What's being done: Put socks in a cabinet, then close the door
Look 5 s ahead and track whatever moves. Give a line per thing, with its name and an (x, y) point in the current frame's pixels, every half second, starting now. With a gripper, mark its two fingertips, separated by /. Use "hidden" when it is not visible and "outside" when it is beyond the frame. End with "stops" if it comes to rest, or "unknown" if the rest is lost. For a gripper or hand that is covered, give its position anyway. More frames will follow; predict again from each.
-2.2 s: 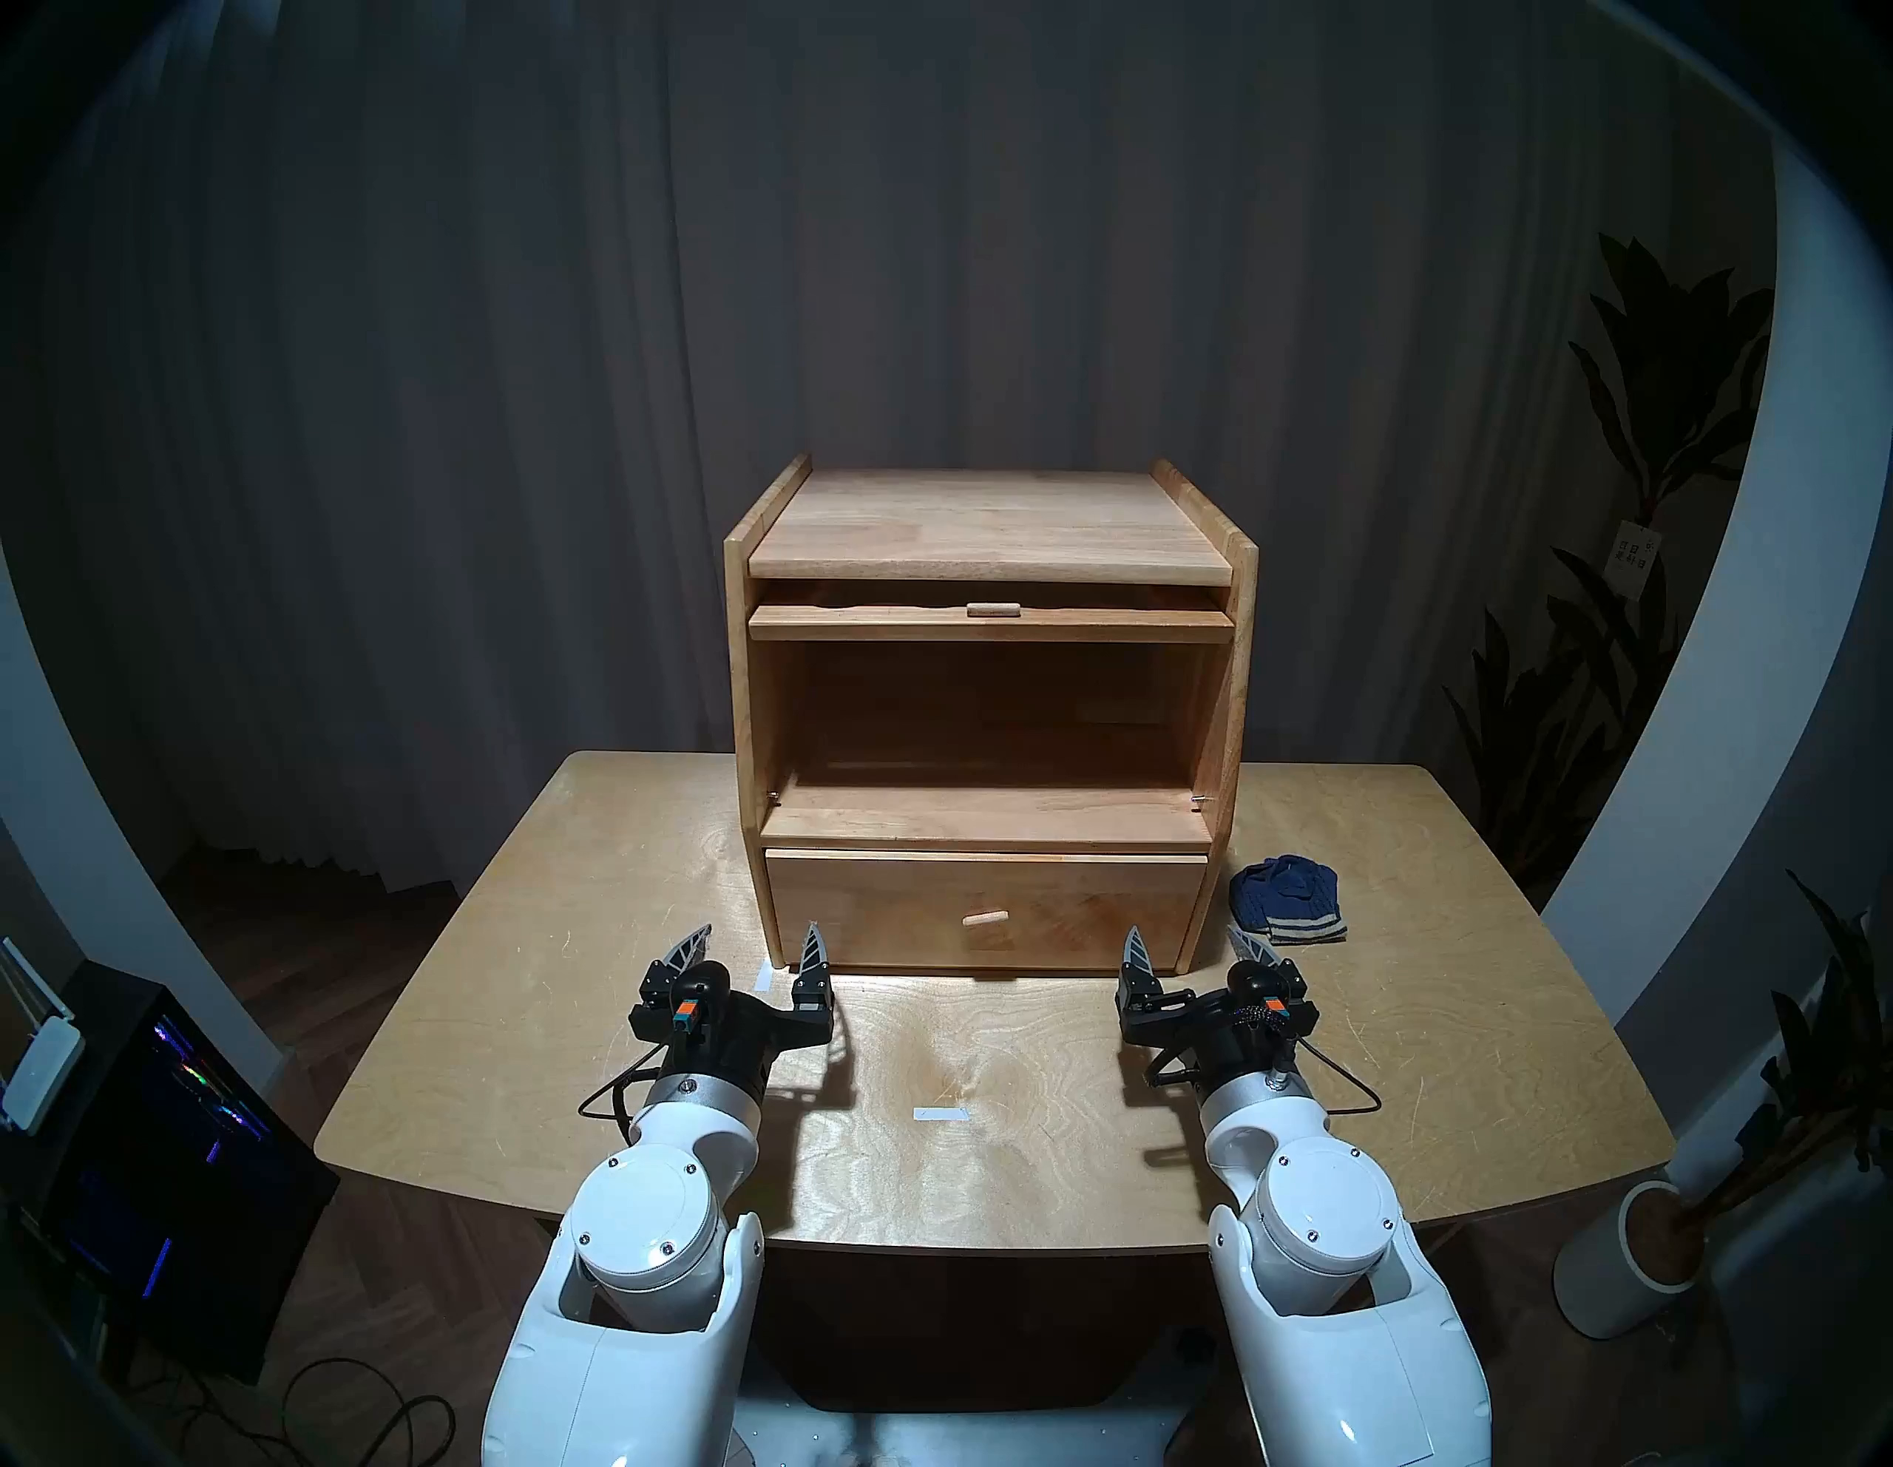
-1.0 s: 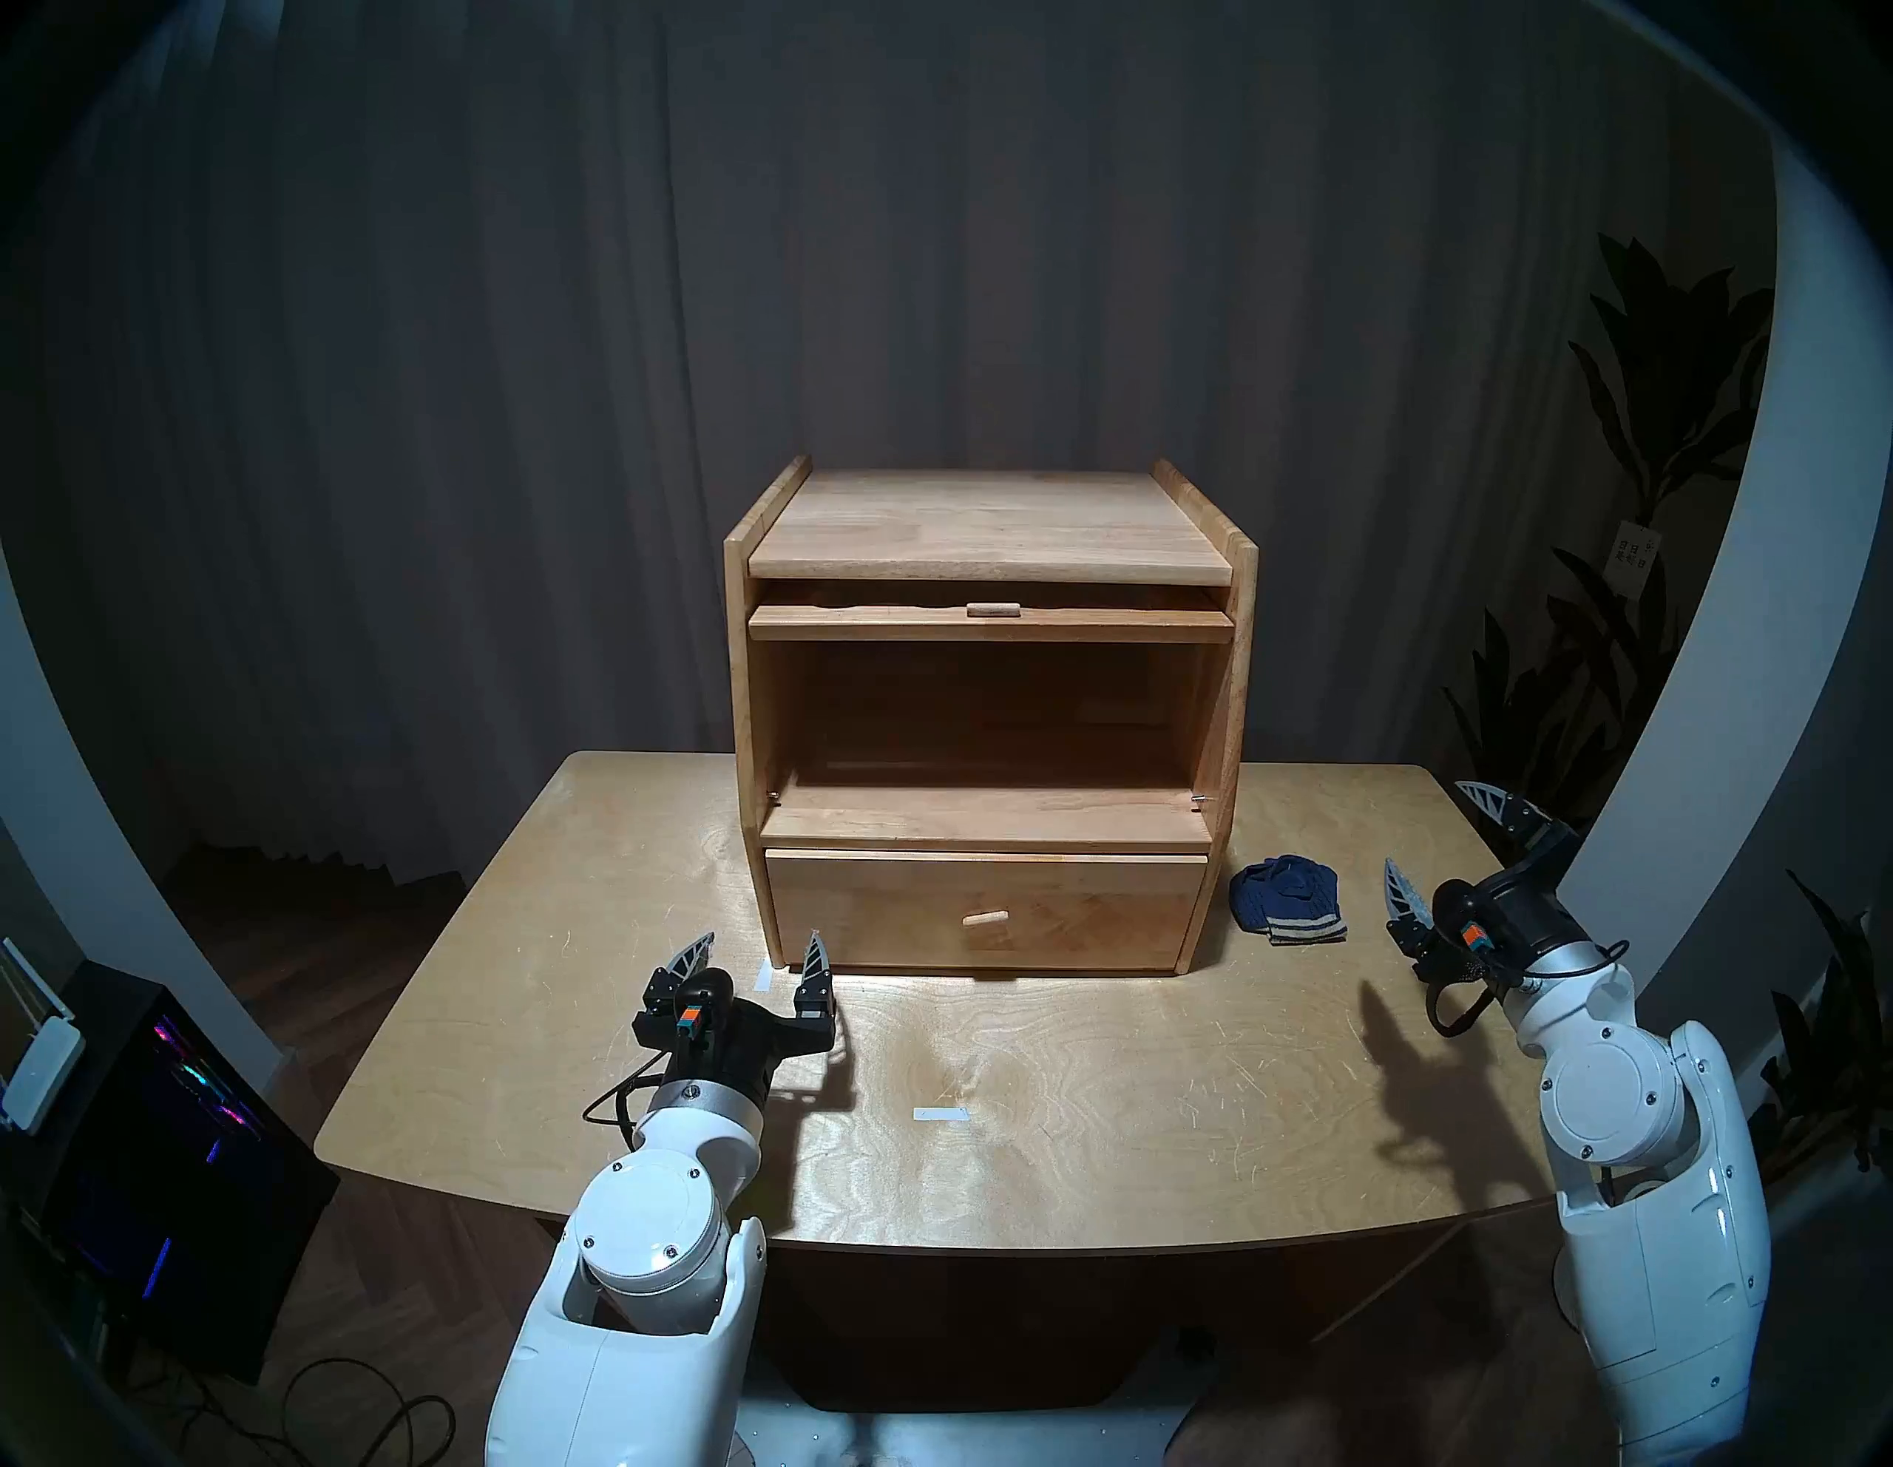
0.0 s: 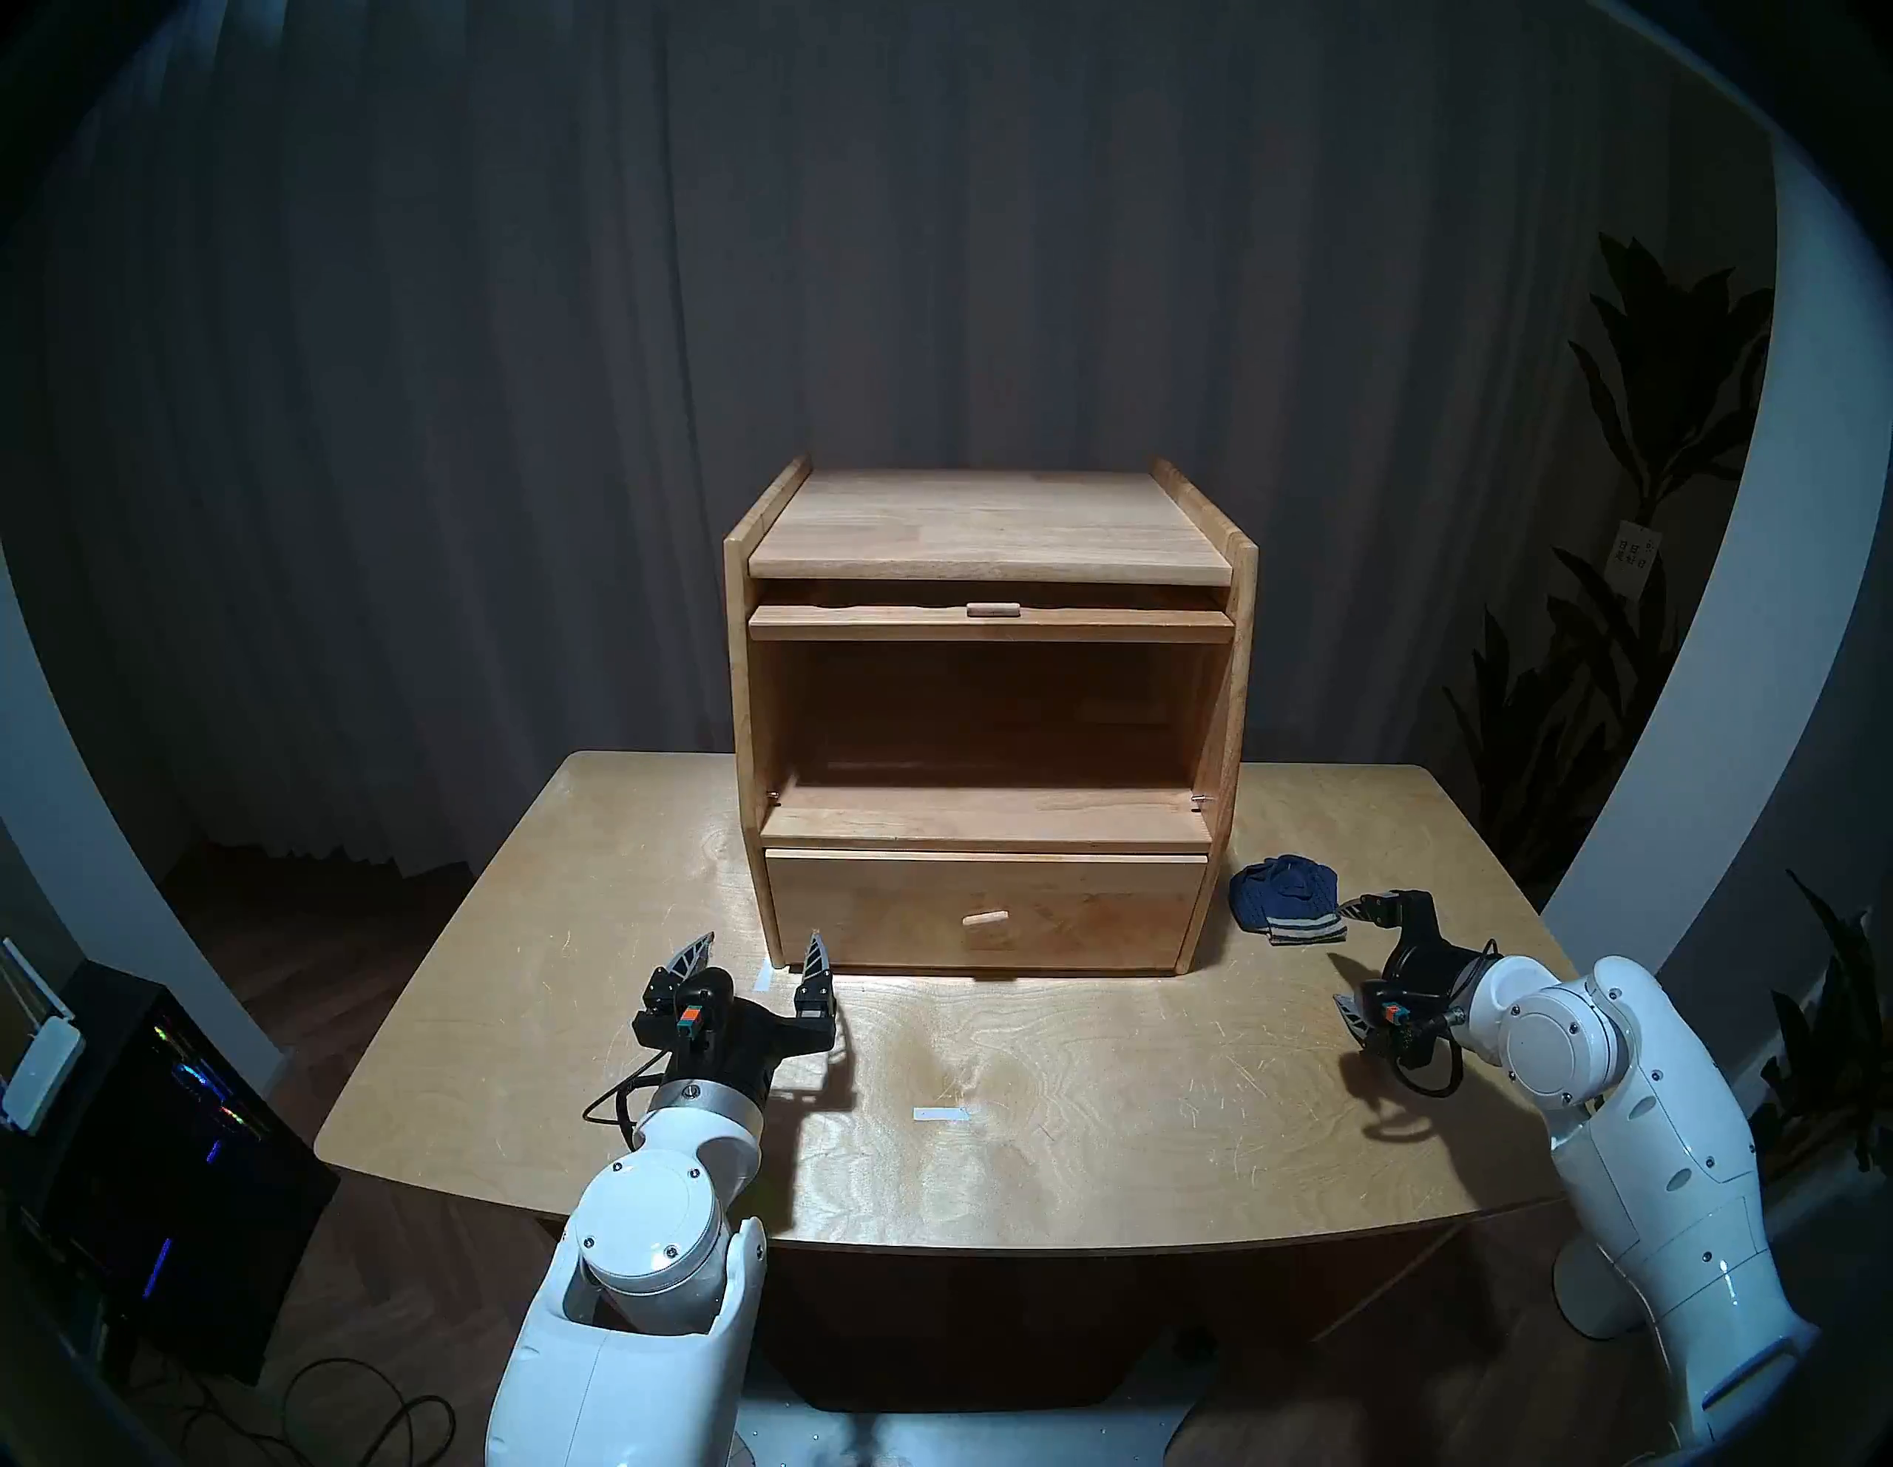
navy blue striped socks: (1287, 899) (1287, 899) (1272, 881) (1280, 817) (1350, 575) (1274, 424) (1111, 459) (1040, 564) (1044, 657) (1043, 726) (1023, 707)
robot's right gripper: (1328, 902)/(1330, 982) (1326, 867)/(1322, 943) (1308, 856)/(1306, 928) (1299, 815)/(1299, 818) (1401, 534)/(1399, 537) (1354, 371)/(1350, 373) (1169, 415)/(1165, 417) (1035, 559)/(1031, 560) (1055, 681)/(1052, 681) (1087, 697)/(1084, 696) (1061, 692)/(1058, 691)

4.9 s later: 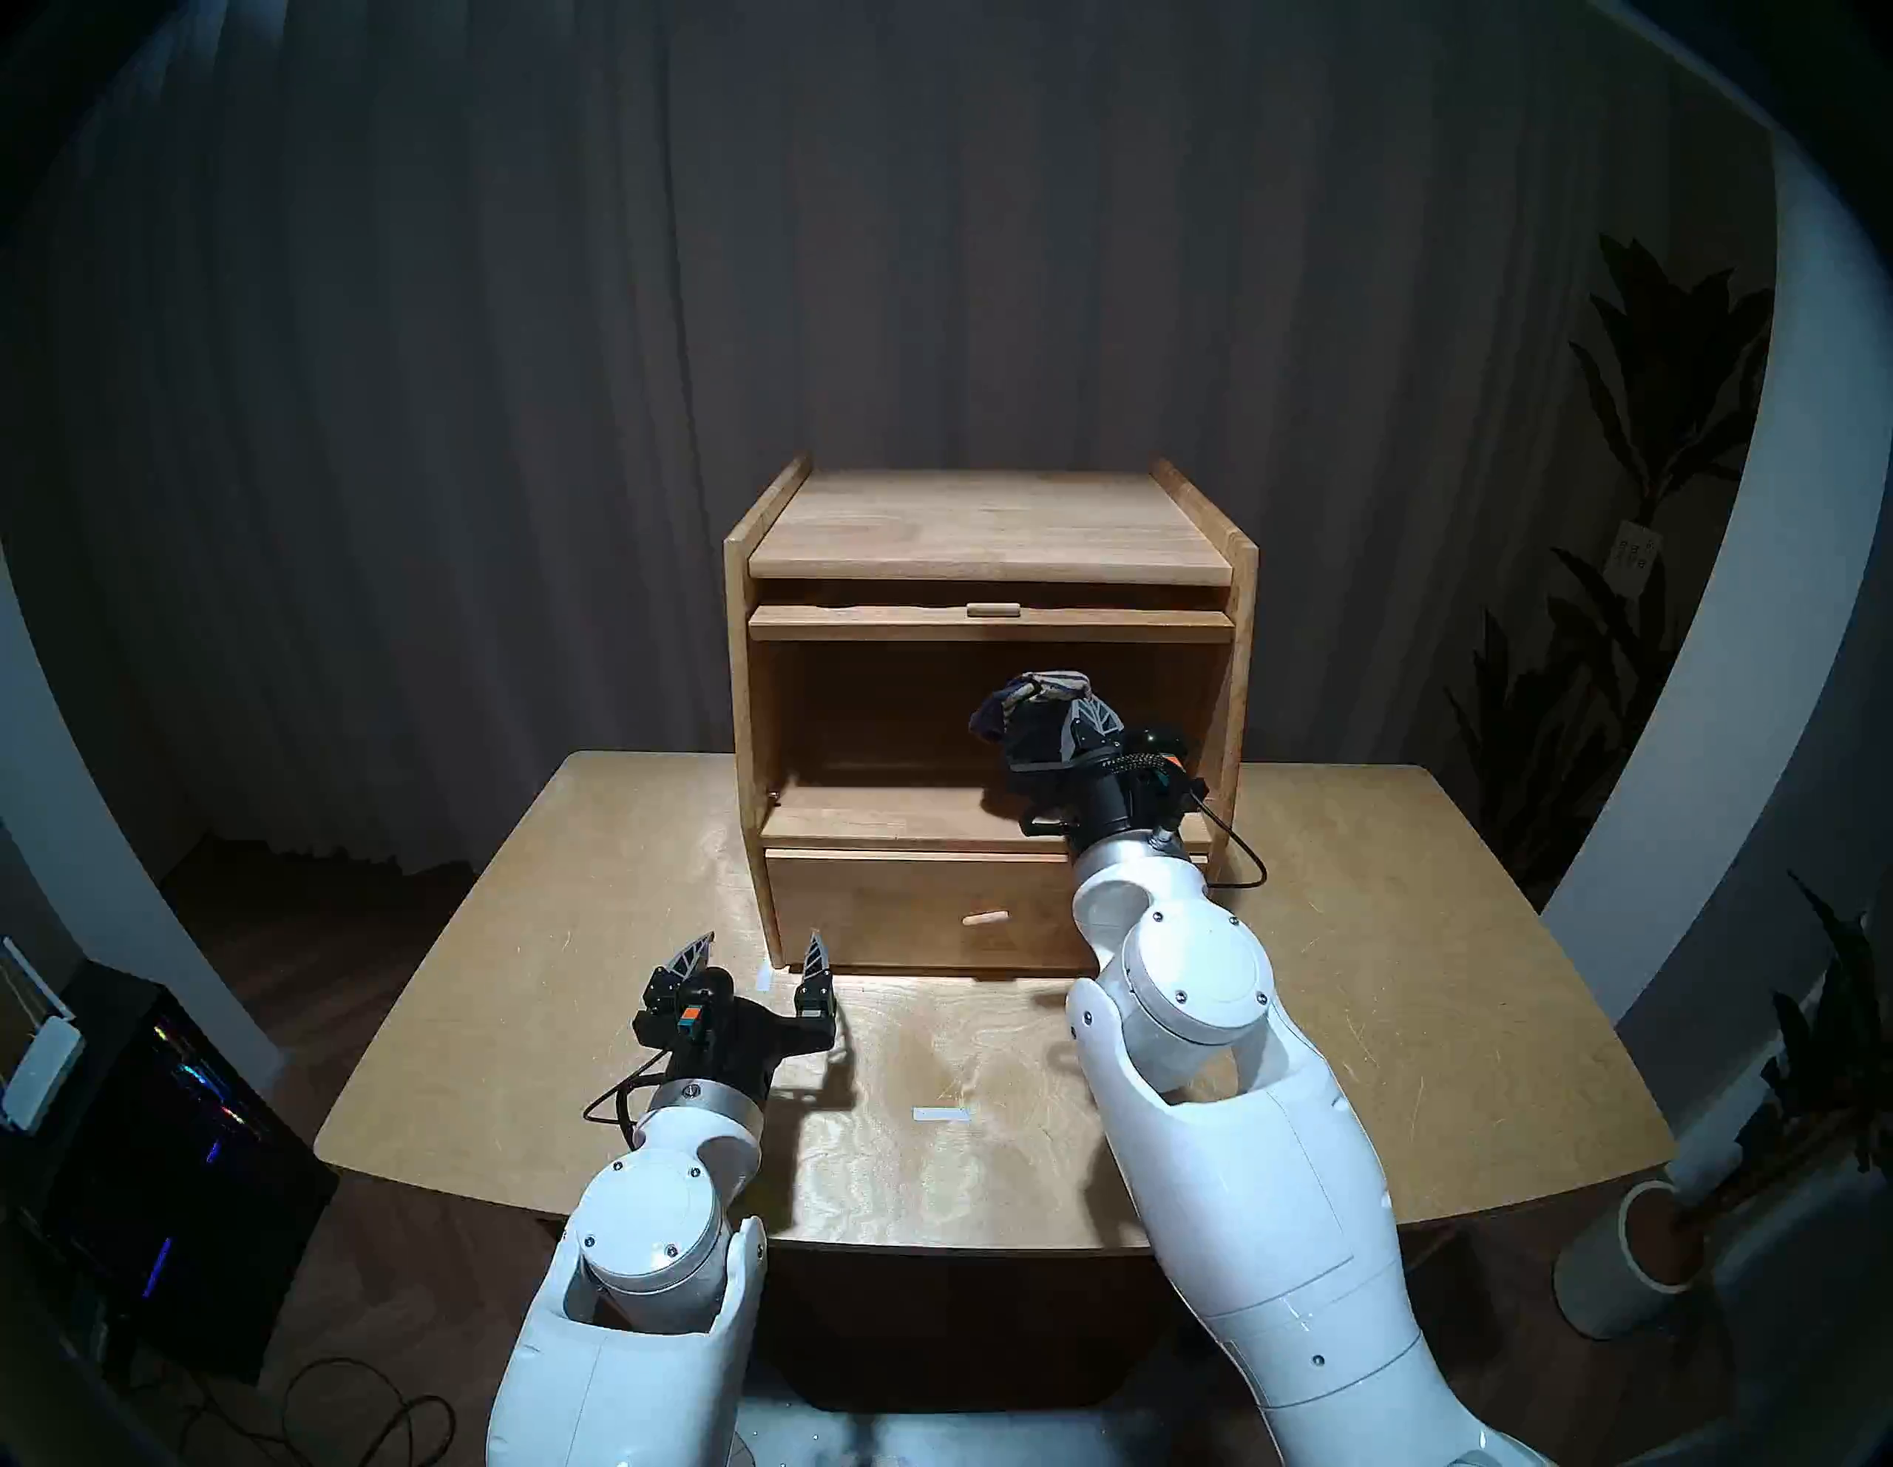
navy blue striped socks: (1029, 707) (1000, 707) (978, 704) (957, 701) stops
robot's right gripper: (1069, 686)/(1066, 686) (1031, 676)/(1028, 676) (1036, 644)/(1034, 644) (1056, 623)/(972, 623) (1084, 599)/(996, 600) (1057, 710)/(970, 720) (1038, 700)/(944, 722) (1006, 599)/(898, 636) (1281, 416)/(1146, 439) (1508, 579)/(1389, 578) (1460, 761)/(1363, 755)

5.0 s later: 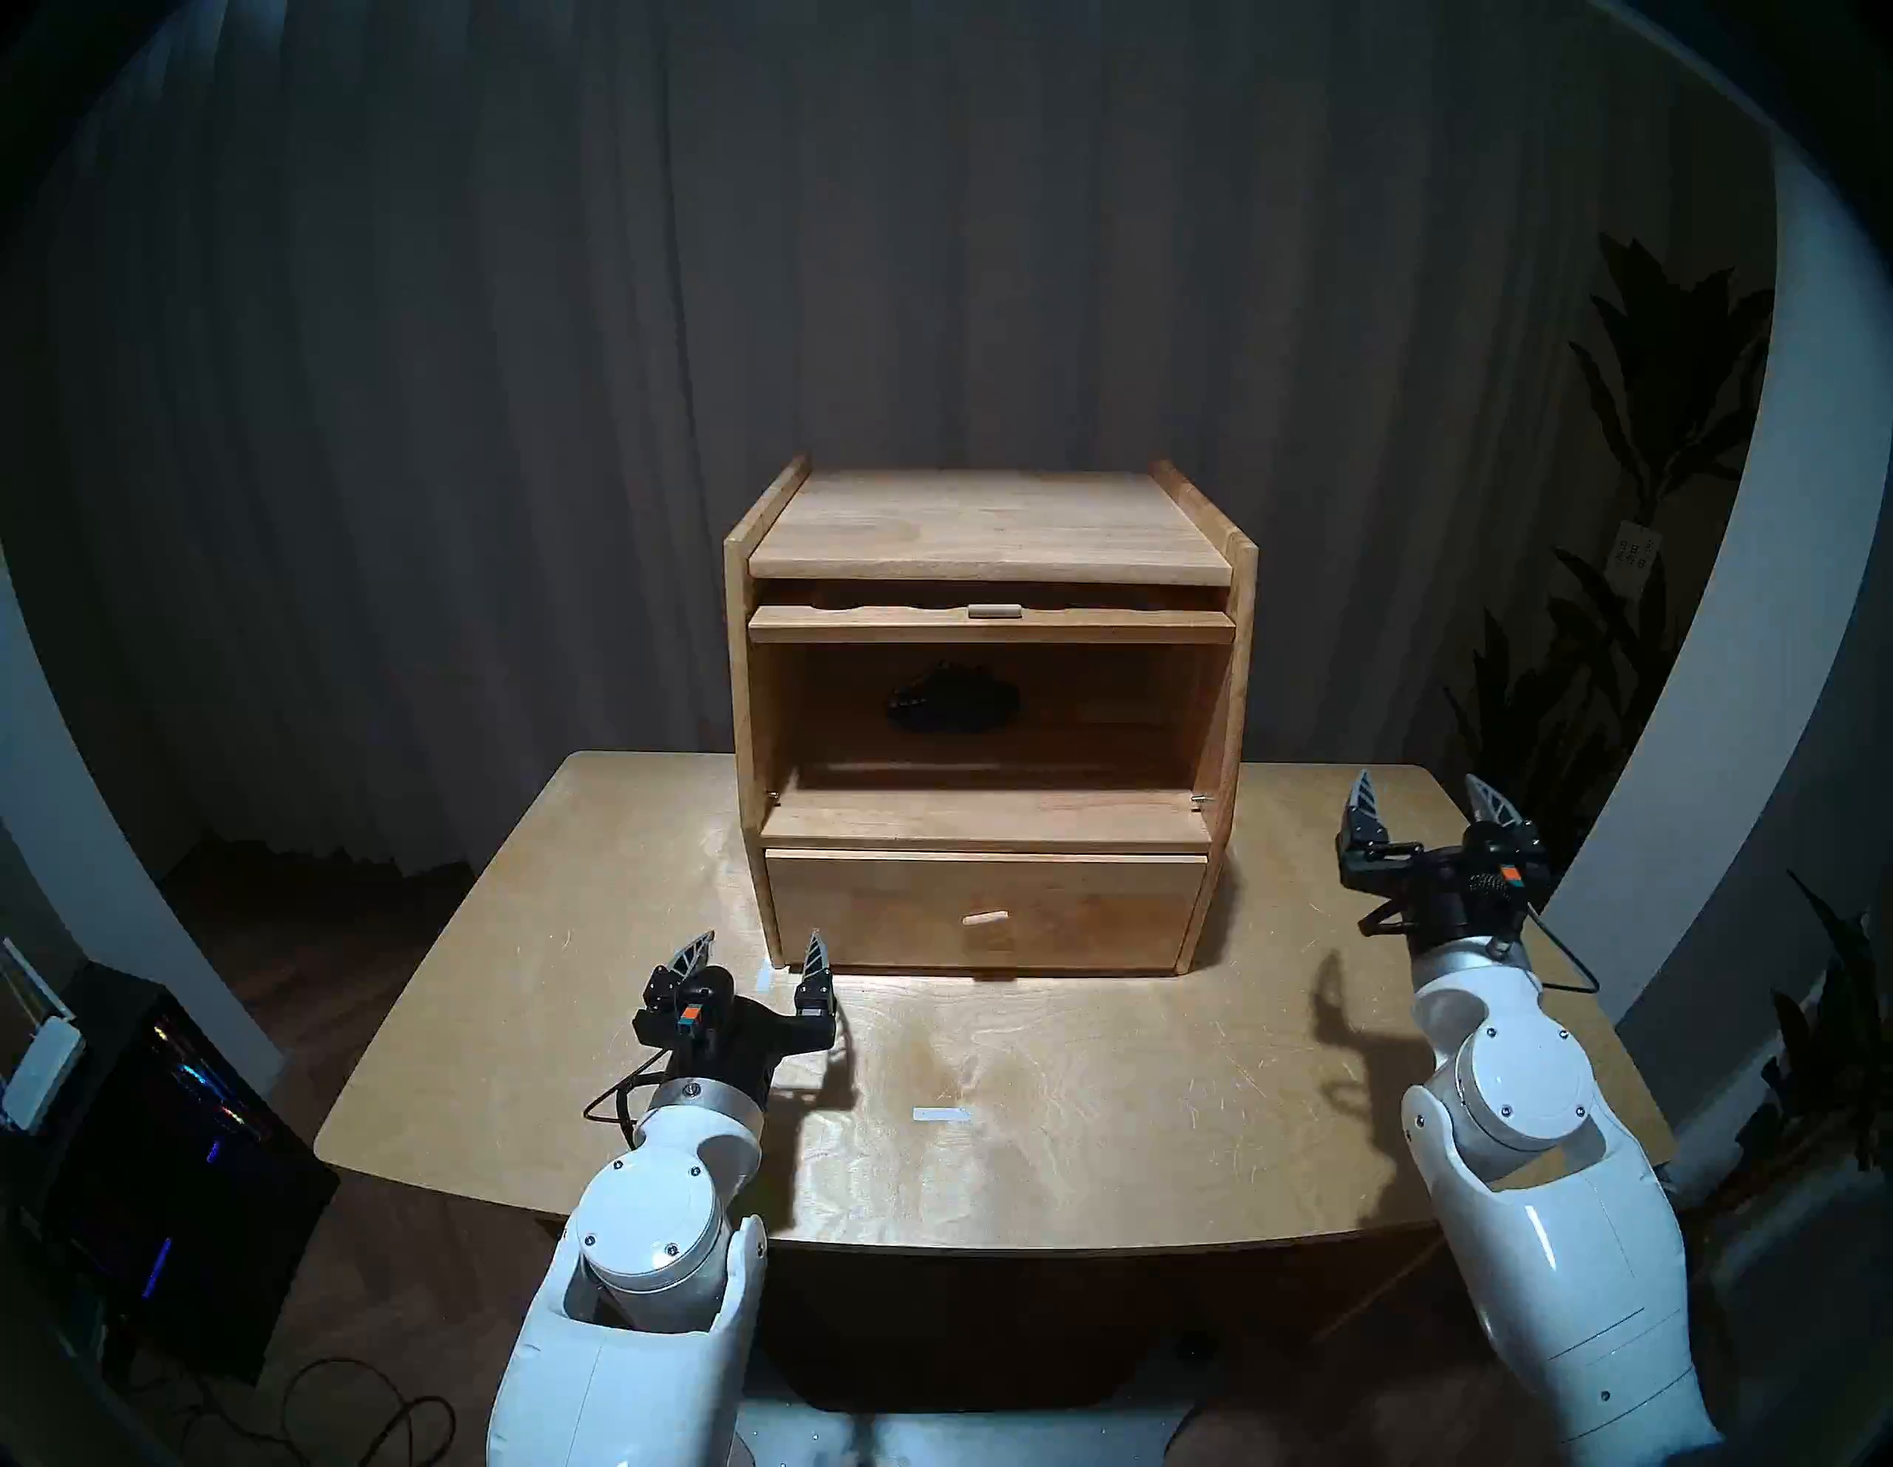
robot's left gripper: (717, 930)/(807, 931) (721, 926)/(812, 928) (740, 834)/(842, 863) (719, 748)/(803, 816) (848, 719)/(870, 809) (898, 691)/(912, 785) (861, 609)/(910, 700) (821, 607)/(847, 687) (912, 611)/(928, 698) (875, 619)/(873, 708) (871, 609)/(862, 702)
robot's right gripper: (1460, 761)/(1363, 755) (1408, 787)/(1320, 788) stops

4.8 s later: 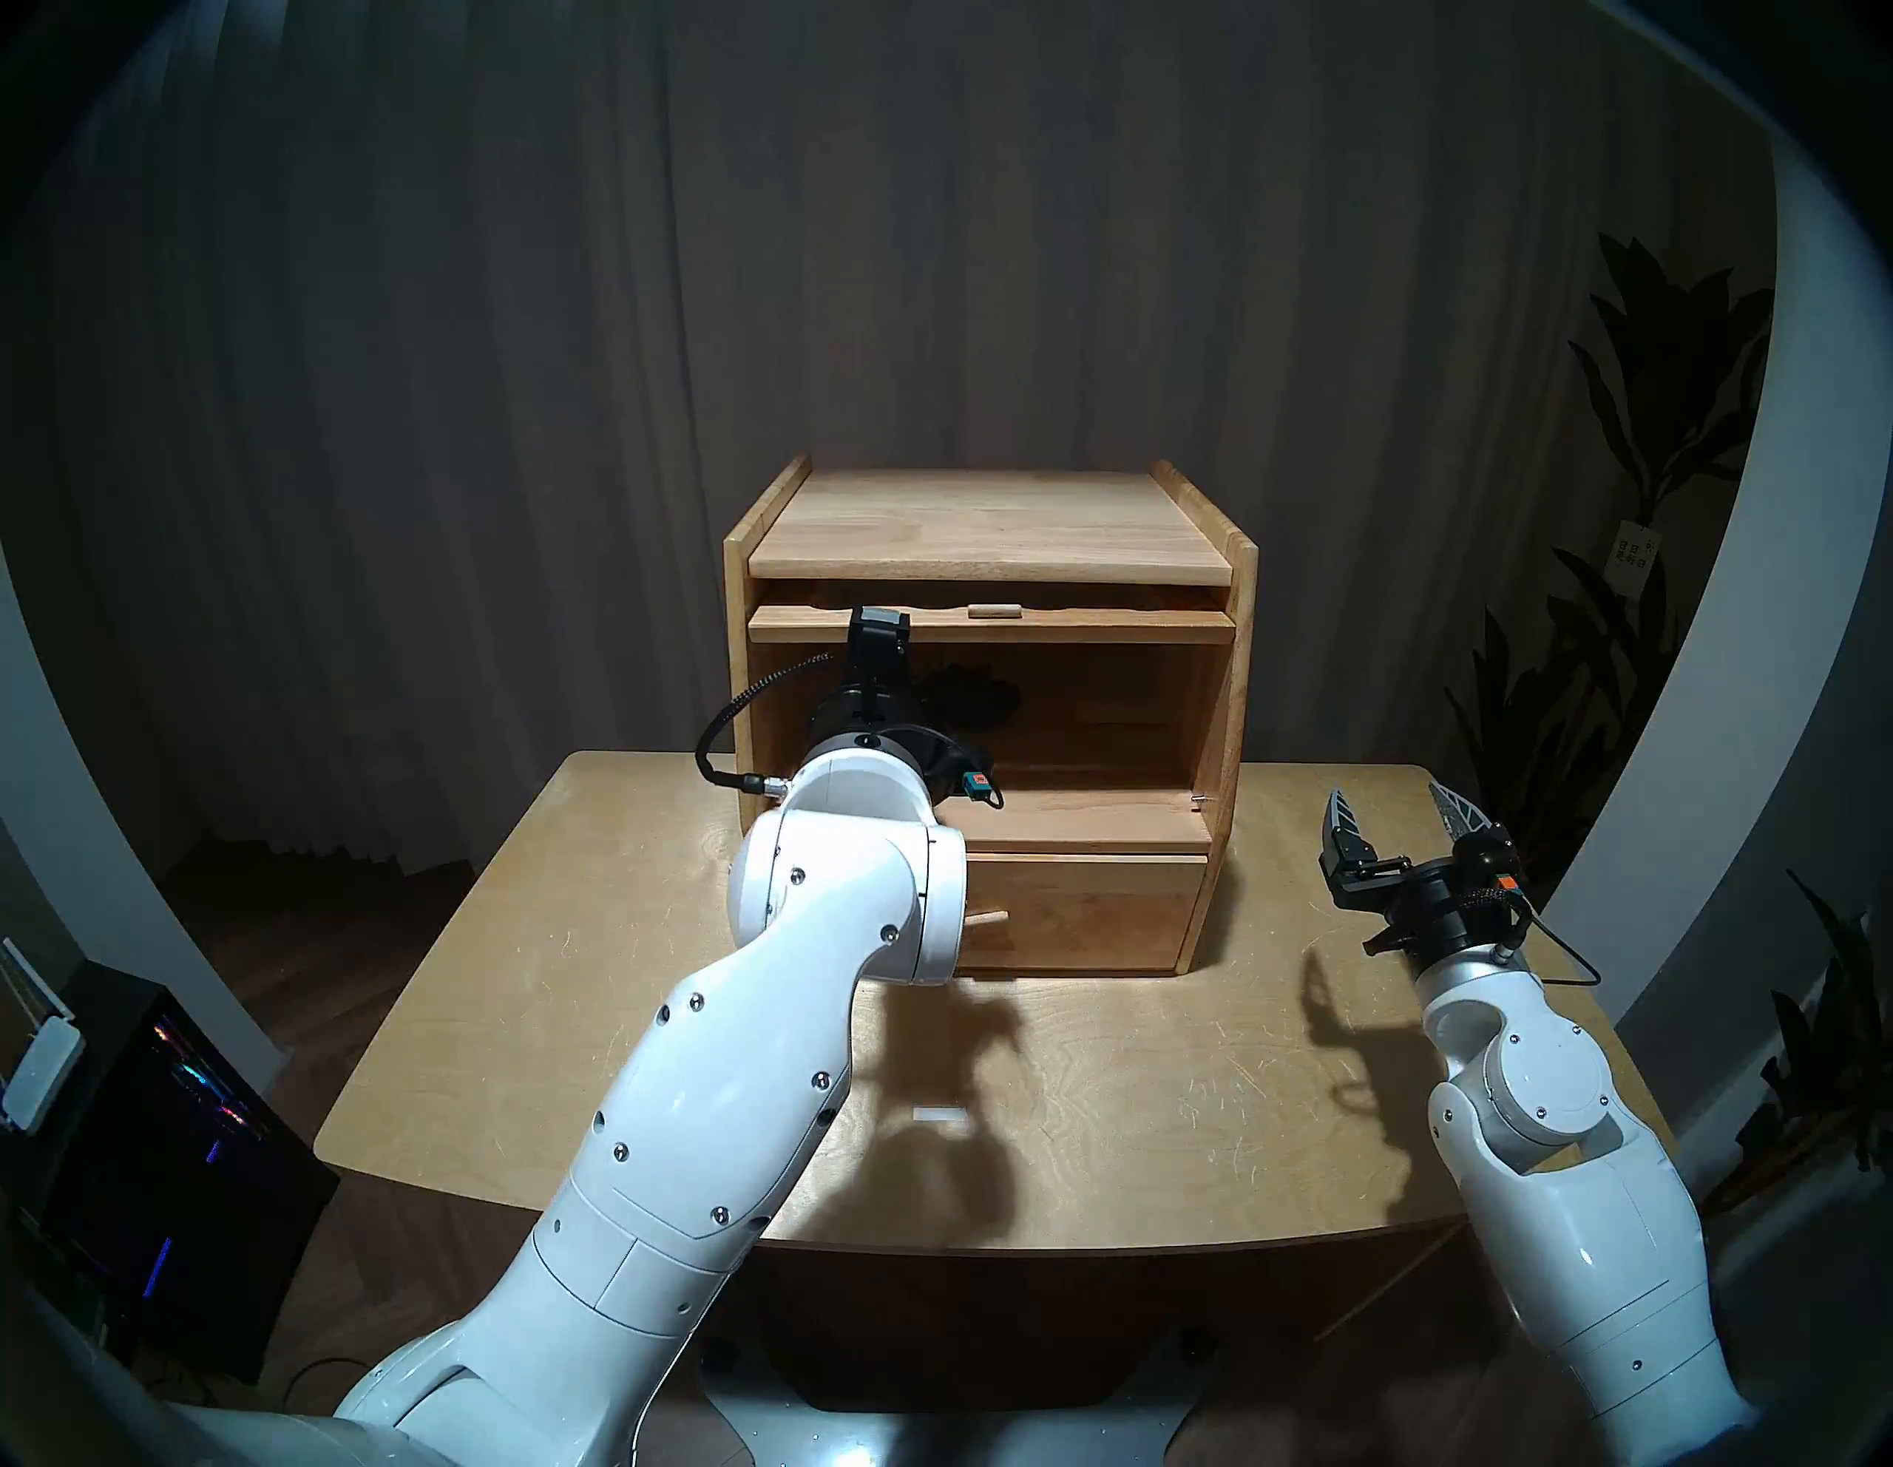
wooden cabinet door with wavy window: (991, 609) (991, 609) (991, 609) (991, 609) (991, 609) (991, 615) (991, 615) (991, 626) (991, 632) (991, 637) (990, 654)
robot's left gripper: (872, 616)/(861, 706) (875, 579)/(871, 672) (876, 579)/(875, 665) (886, 591)/(884, 674) (897, 548)/(897, 619) (907, 599)/(910, 620) (897, 602)/(897, 611) (899, 619)/(897, 626) (879, 639)/(876, 646) (889, 672)/(888, 674) (889, 695)/(888, 697)

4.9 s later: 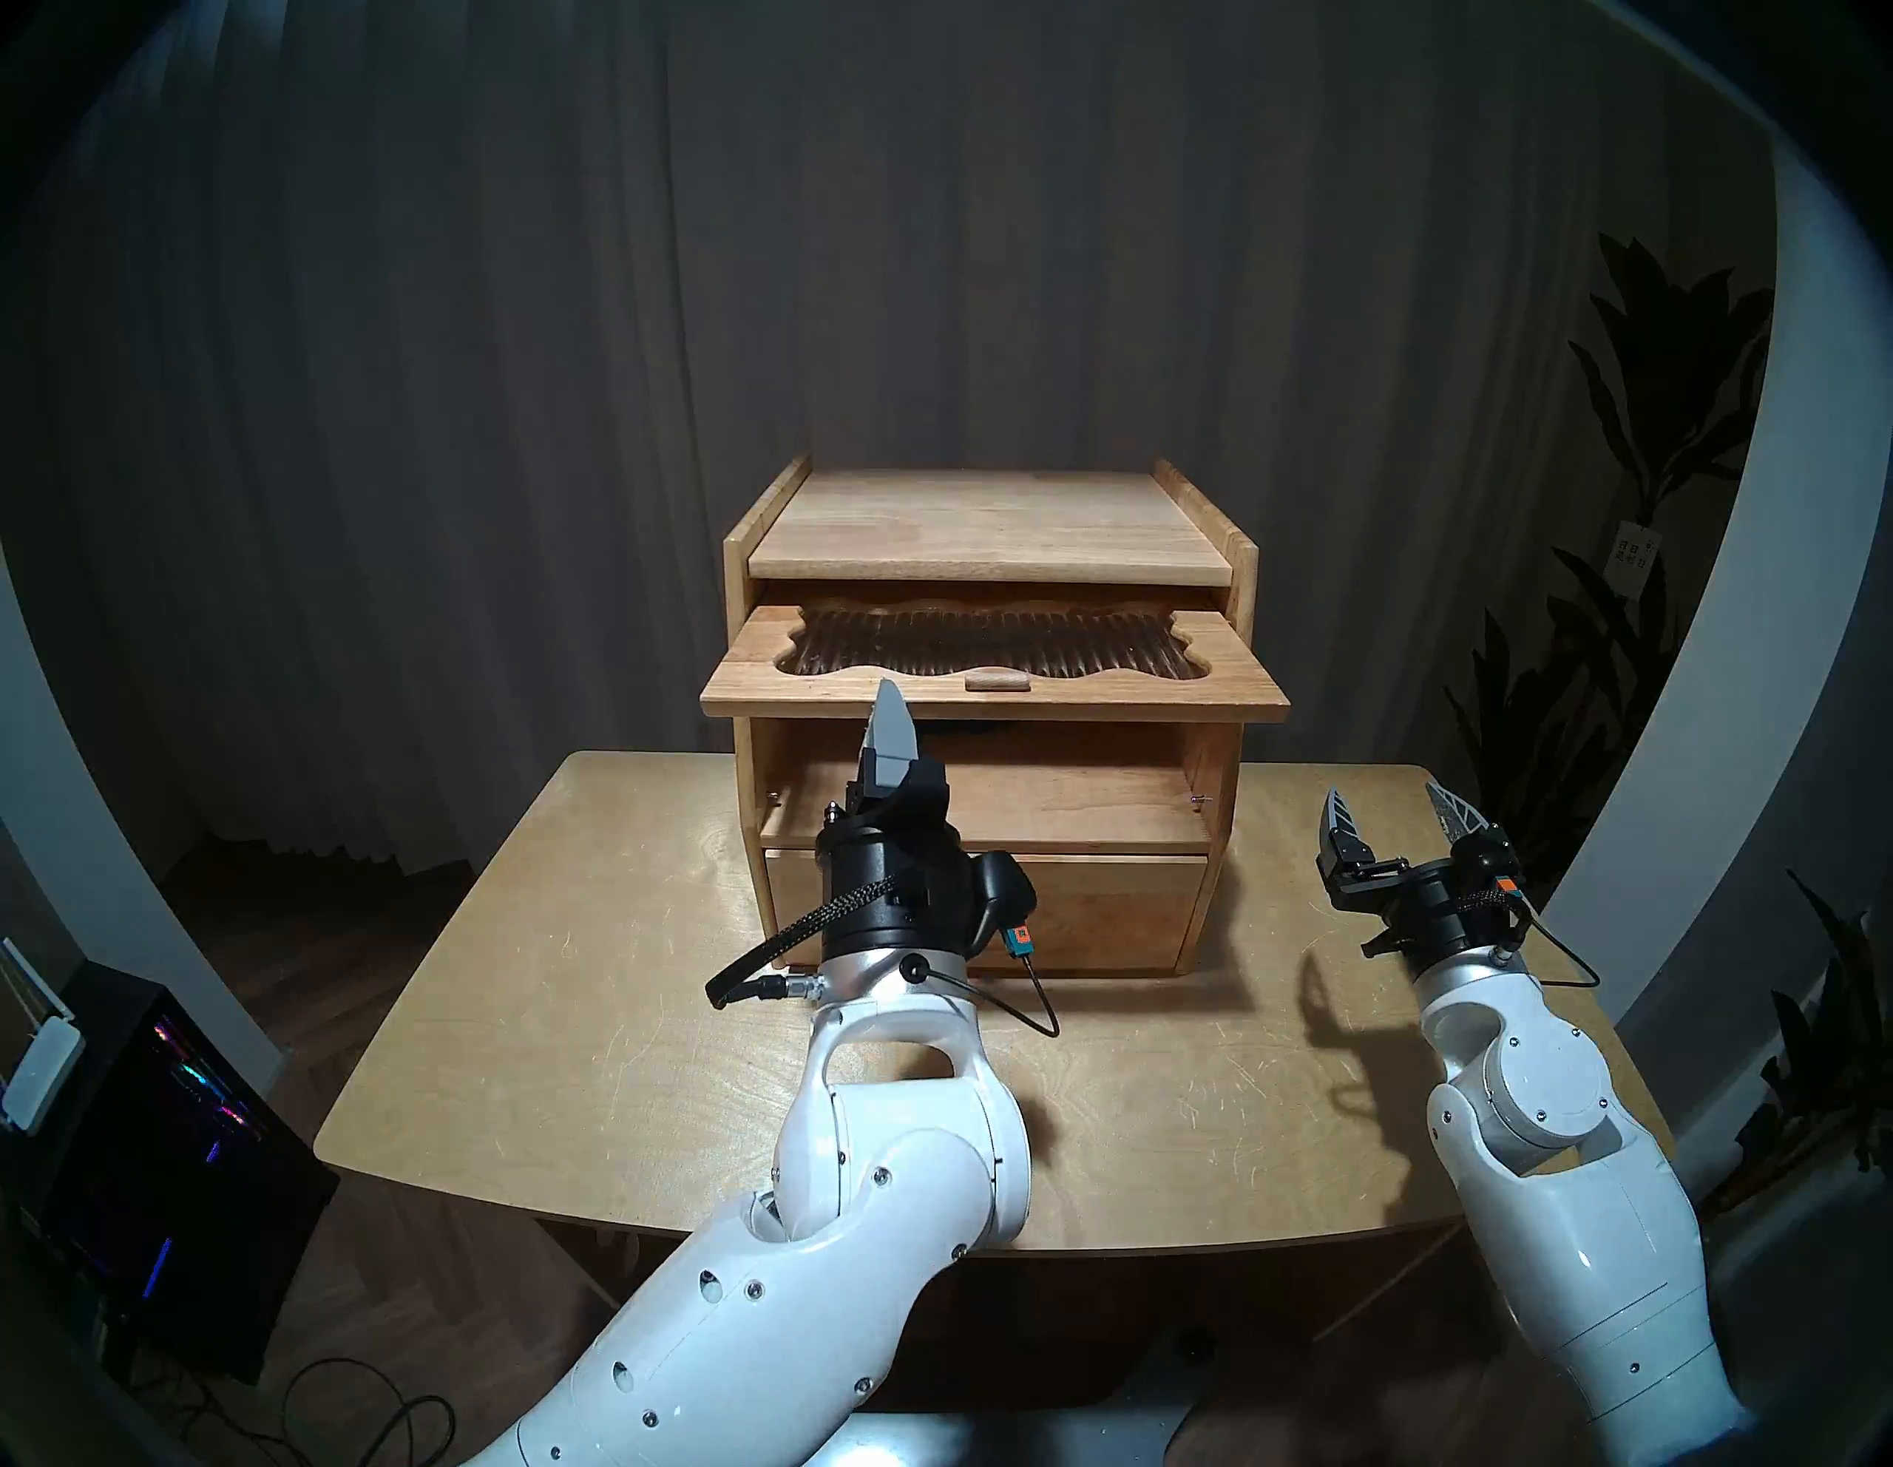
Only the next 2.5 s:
wooden cabinet door with wavy window: (991, 648) (987, 680) (985, 704) stops
robot's left gripper: (876, 684)/(875, 686) (888, 711)/(888, 713) (824, 663)/(827, 671) (645, 575)/(722, 673) (554, 688)/(629, 770) (484, 750)/(567, 819)

